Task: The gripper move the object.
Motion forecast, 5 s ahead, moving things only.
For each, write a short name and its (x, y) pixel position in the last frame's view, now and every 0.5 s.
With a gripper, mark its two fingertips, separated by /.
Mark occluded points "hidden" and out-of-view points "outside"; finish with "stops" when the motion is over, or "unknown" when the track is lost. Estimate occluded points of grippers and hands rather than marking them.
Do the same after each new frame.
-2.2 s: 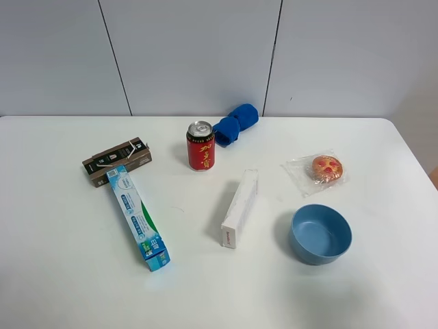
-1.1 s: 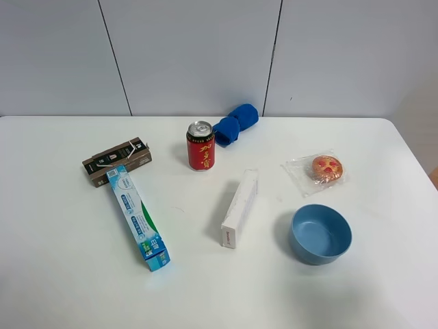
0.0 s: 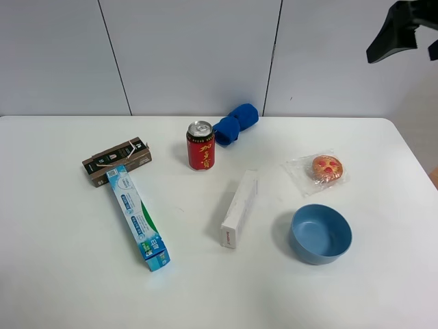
black robot gripper: (370, 62)/(431, 60) (295, 86)/(343, 77) (220, 113)/(264, 95) (187, 117)/(230, 97) (181, 132)/(222, 113) (178, 140)/(219, 122) (177, 145)/(217, 127) (179, 152)/(218, 134) (183, 151)/(214, 137) (186, 150)/(211, 138) (188, 150)/(214, 137)

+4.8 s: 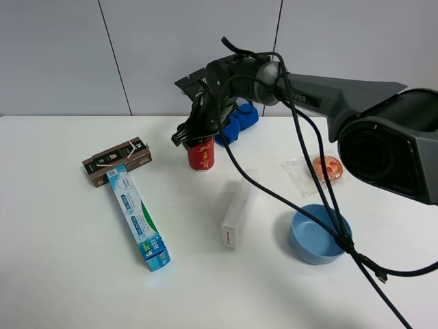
red drink can: (201, 146) (203, 144) (207, 138) (214, 130) (224, 122) (234, 112) (254, 93) (284, 88) (318, 132) (334, 173) (323, 204)
black robot gripper: (187, 150)/(212, 138) (190, 148)/(216, 135) (192, 140)/(220, 128) (199, 131)/(227, 119) (208, 122)/(238, 110) (216, 110)/(249, 98) (236, 91)/(271, 78) (266, 86)/(301, 73) (300, 131)/(331, 117) (319, 174)/(346, 160) (311, 209)/(335, 195)

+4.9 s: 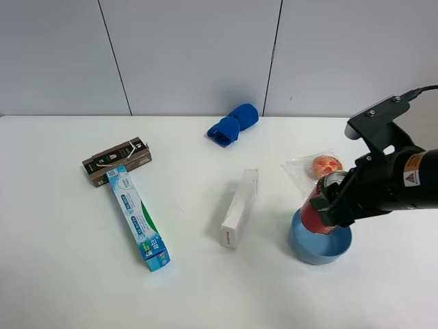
red drink can: (324, 203) (320, 209) (328, 206) (324, 223) (322, 232) (324, 232) (326, 232) stops
black robot gripper: (312, 208)/(336, 194) (308, 214)/(331, 200) (315, 210)/(339, 197) (312, 230)/(335, 213) (310, 241)/(333, 223) (313, 241)/(336, 223) (315, 240)/(338, 222) (311, 230)/(335, 214) (317, 210)/(338, 198) (339, 166)/(360, 158) (417, 77)/(437, 73)

